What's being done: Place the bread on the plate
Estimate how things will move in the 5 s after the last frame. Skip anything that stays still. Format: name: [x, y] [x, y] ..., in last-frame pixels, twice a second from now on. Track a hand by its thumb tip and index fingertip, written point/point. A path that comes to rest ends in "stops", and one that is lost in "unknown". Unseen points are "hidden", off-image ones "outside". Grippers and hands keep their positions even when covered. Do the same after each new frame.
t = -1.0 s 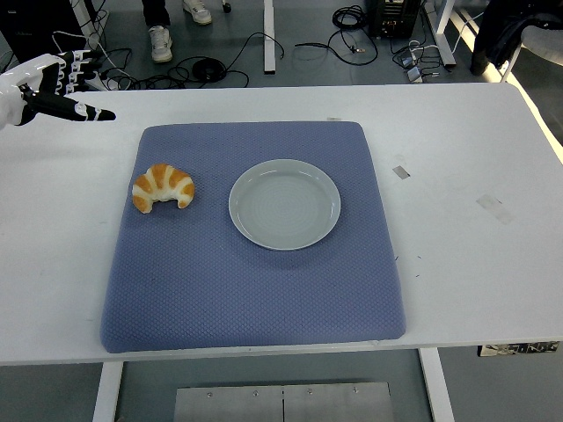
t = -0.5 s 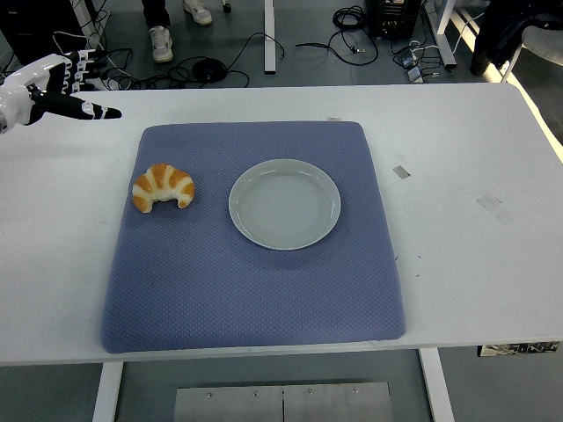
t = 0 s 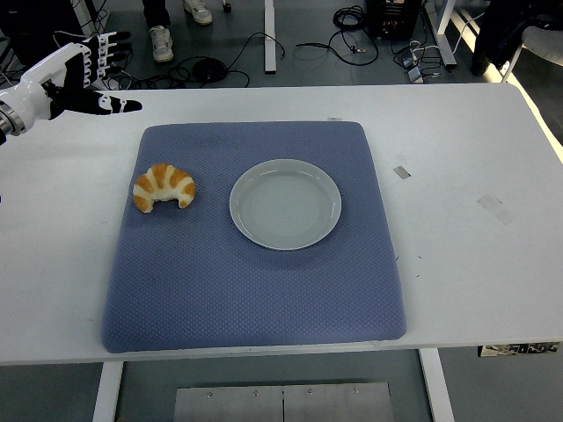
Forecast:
white and black robot hand: [142, 106]/[130, 34] [140, 109]/[131, 37] [144, 116]/[143, 43] [151, 142]/[161, 74] [155, 165]/[173, 102] [157, 187]/[180, 131] [162, 202]/[188, 151] [162, 204]/[189, 154] [163, 202]/[189, 157] [166, 197]/[186, 169] [161, 183]/[181, 161]

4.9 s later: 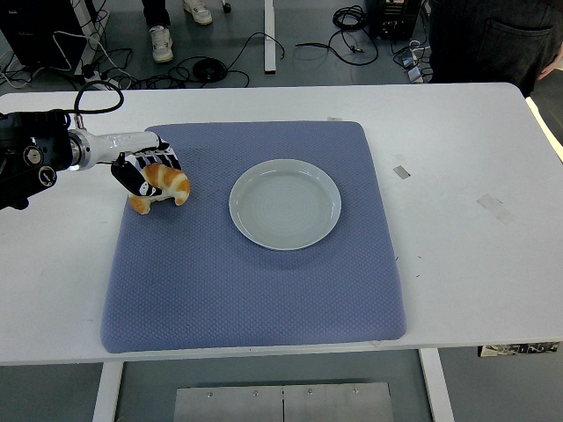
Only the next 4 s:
croissant: [159, 186] [169, 156] [217, 152] [250, 158] [268, 171] [270, 181] [271, 186] stops
white and black robot hand: [161, 193]/[181, 171] [172, 162]/[190, 140] [221, 157]/[237, 134] [252, 163]/[270, 140] [270, 176]/[289, 154] [272, 185]/[293, 163] [259, 178]/[282, 143] [209, 131]/[230, 80] [171, 104]/[182, 47]

